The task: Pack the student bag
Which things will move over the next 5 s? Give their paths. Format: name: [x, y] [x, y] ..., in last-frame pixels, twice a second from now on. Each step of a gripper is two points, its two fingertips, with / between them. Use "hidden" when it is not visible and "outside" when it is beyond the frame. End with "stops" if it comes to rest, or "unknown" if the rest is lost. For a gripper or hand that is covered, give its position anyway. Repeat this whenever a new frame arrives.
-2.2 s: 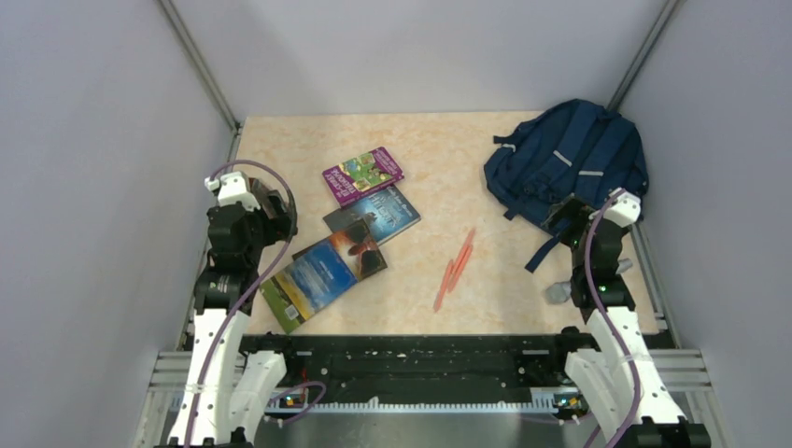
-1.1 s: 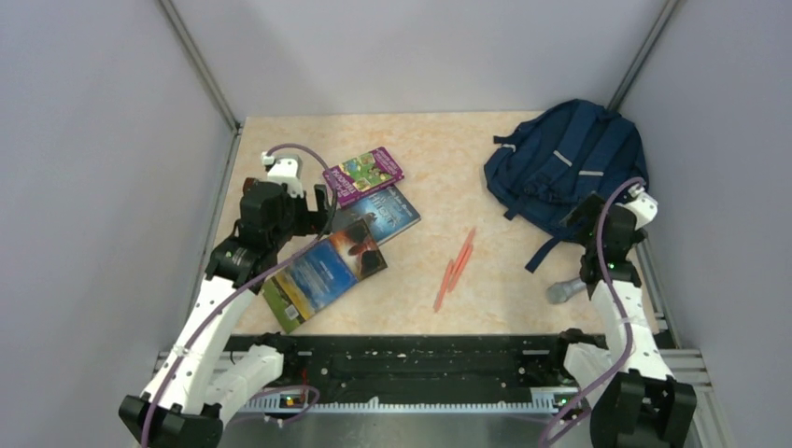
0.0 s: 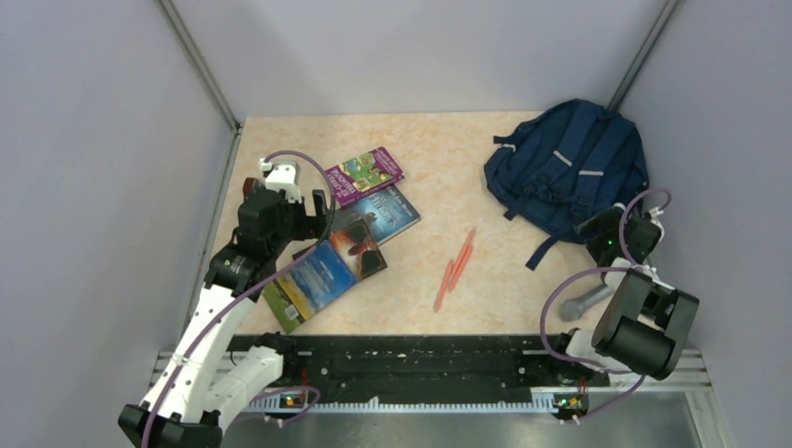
navy blue backpack: [568, 170] [566, 166] [559, 164] [542, 166] [532, 177] [537, 182] [537, 183] [537, 183] [539, 182] [516, 173] [492, 164]
silver microphone: [599, 293] hidden hidden hidden [635, 324] stops
robot's right gripper: [577, 225]/[595, 252] [578, 224]/[588, 239] [577, 224]/[579, 226] [551, 218]/[552, 219] [561, 230]/[563, 232] [567, 197]/[597, 218] [486, 170]/[519, 177] [467, 177]/[499, 180] [475, 178]/[494, 179] [493, 171]/[495, 171] [468, 153]/[470, 152]

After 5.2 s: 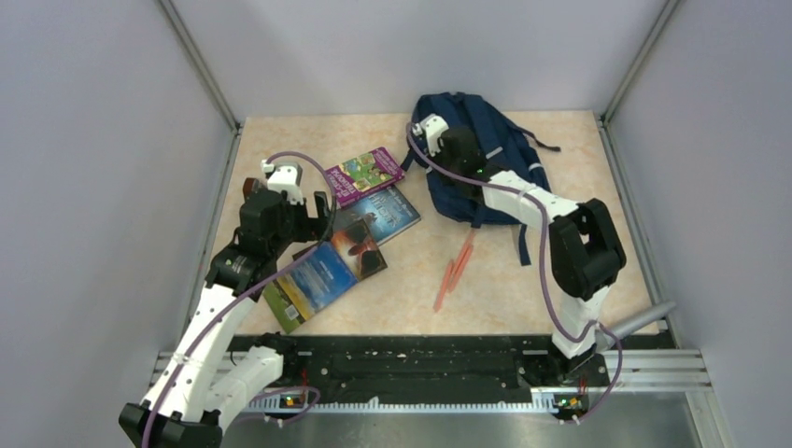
navy blue backpack: [480, 160] [443, 178] [422, 190] [423, 193] [423, 193] [425, 194] [427, 194] [426, 193] [427, 191] [427, 190] [417, 180]
robot's left gripper: [295, 214]/[332, 216] [330, 211]/[356, 201] [346, 197]/[368, 182] [355, 186]/[373, 169] [355, 179]/[371, 160] [361, 175]/[374, 160] [367, 171]/[368, 171] [363, 170]/[364, 169] [363, 170]/[363, 170] [363, 170]/[363, 169] [359, 154]/[361, 153]
robot's right gripper: [437, 167]/[439, 166] [422, 186]/[424, 184] [423, 209]/[425, 207] [425, 213]/[426, 211] [424, 213]/[425, 211] [424, 215]/[425, 213] [420, 217]/[432, 199] [399, 227]/[423, 193] [391, 243]/[414, 211] [404, 244]/[428, 219] [422, 216]/[426, 212]

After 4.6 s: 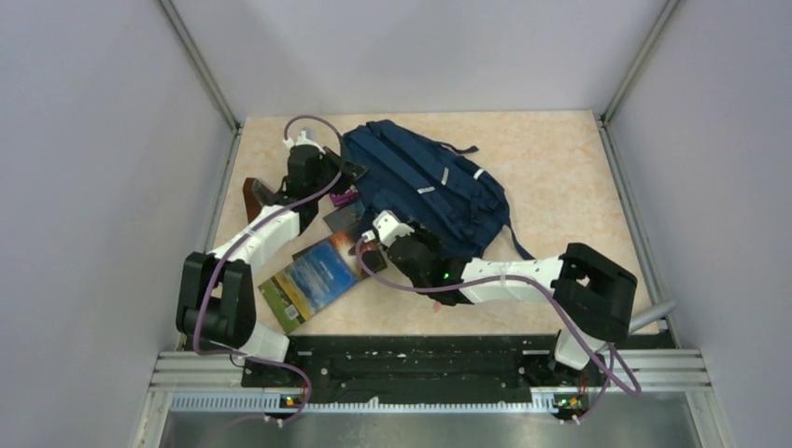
navy blue backpack: [427, 189] [414, 177] [401, 177] [389, 188] [386, 199] [380, 201] [374, 196] [380, 193] [387, 197] [393, 196] [404, 196]
robot's left gripper: [362, 169]/[363, 169] [344, 146]/[363, 141] [297, 153]/[332, 165] [276, 178]/[316, 187] [265, 180]/[294, 186] [297, 183]/[297, 183] [286, 196]/[286, 196] [287, 197]/[287, 197] [293, 197]/[293, 197] [301, 199]/[301, 199] [320, 212]/[320, 212]
robot's right gripper: [413, 236]/[424, 225] [427, 202]/[431, 199] [441, 194]/[444, 191] [432, 198]/[435, 193] [435, 206]/[438, 201] [431, 211]/[434, 206] [412, 183]/[435, 160] [428, 152]/[469, 130] [455, 171]/[487, 157] [464, 153]/[466, 152] [480, 146]/[482, 145]

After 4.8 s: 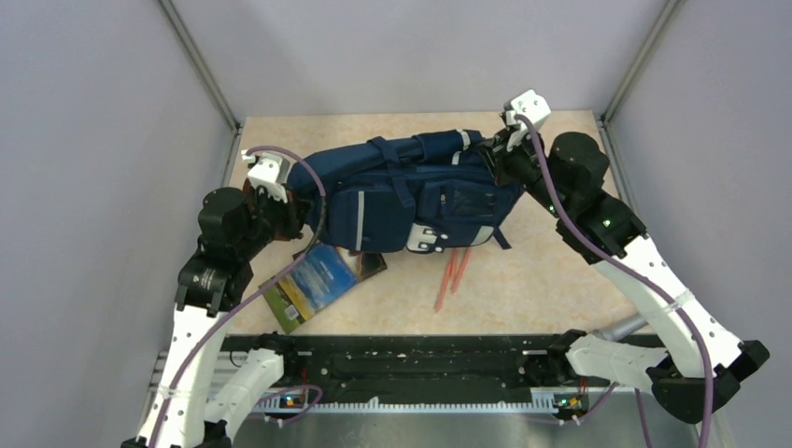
navy blue backpack: [403, 196] [405, 197] [400, 196] [390, 192] [388, 193] [387, 194] [386, 194] [385, 194] stops
robot's left gripper: [312, 202]/[312, 202] [326, 214]/[326, 214] [317, 192]/[317, 192] [295, 170]/[319, 169] [306, 160]/[340, 161] [347, 246]/[373, 243] [357, 258]/[382, 256] [357, 258]/[382, 257] [363, 262]/[387, 263] [369, 262]/[391, 261] [366, 261]/[385, 258]
robot's right gripper: [478, 142]/[479, 141] [469, 138]/[471, 138] [443, 118]/[477, 106] [451, 145]/[488, 138] [457, 194]/[491, 189] [448, 242]/[474, 241] [439, 238]/[457, 245] [432, 235]/[449, 243] [434, 236]/[434, 237] [426, 219]/[427, 219] [423, 220]/[423, 220]

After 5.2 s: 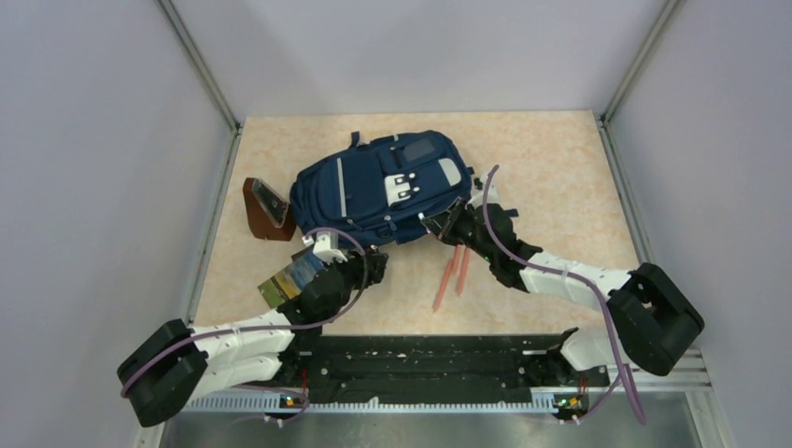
navy blue backpack: [381, 189] [381, 189] [381, 189] [381, 189] [383, 190] [385, 190] [389, 190] [396, 189] [408, 187] [420, 186] [418, 185]
robot's left gripper: [367, 258]/[386, 254] [363, 252]/[380, 249] [372, 246]/[384, 244] [378, 243]/[378, 243] [376, 246]/[376, 246] [373, 248]/[373, 248] [369, 249]/[369, 249] [364, 248]/[364, 248] [355, 253]/[355, 253] [363, 243]/[363, 243] [377, 234]/[377, 234]
robot's right gripper: [423, 220]/[423, 220] [422, 218]/[423, 218] [422, 218]/[423, 218] [422, 217]/[423, 218] [425, 216]/[426, 217] [432, 216]/[433, 216] [441, 216]/[442, 216] [447, 215]/[448, 215] [459, 212]/[460, 213] [470, 204]/[471, 204] [470, 182]/[492, 186]

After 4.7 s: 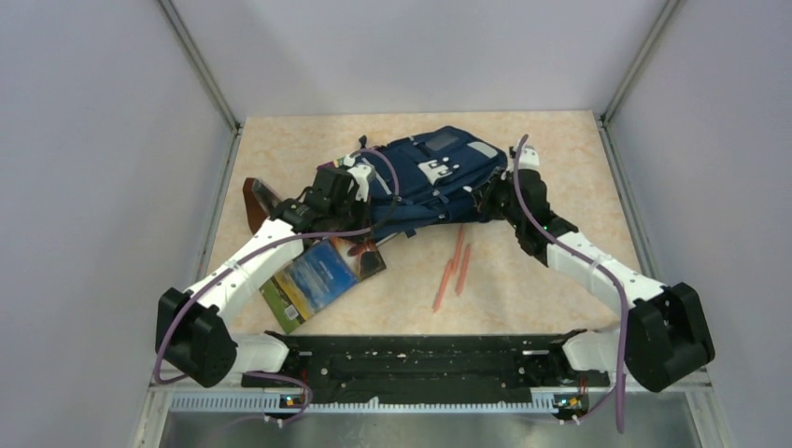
navy blue backpack: [421, 182] [416, 187] [418, 189] [418, 189] [418, 189] [419, 191] [424, 194] [425, 197] [419, 201] stops
robot's left gripper: [370, 233]/[370, 233] [379, 241]/[379, 241] [380, 248]/[380, 248] [380, 248]/[380, 248] [380, 248]/[380, 248] [379, 245]/[379, 245] [369, 238]/[369, 238] [358, 229]/[358, 229] [338, 224]/[338, 224] [349, 230]/[349, 230] [351, 232]/[351, 232]
robot's right gripper: [475, 189]/[476, 190] [473, 186]/[500, 185] [428, 243]/[447, 221] [414, 247]/[428, 230] [414, 236]/[415, 235] [418, 233]/[419, 233] [430, 232]/[431, 231] [436, 230]/[437, 229] [444, 225]/[444, 225] [400, 237]/[419, 215] [370, 249]/[379, 234]

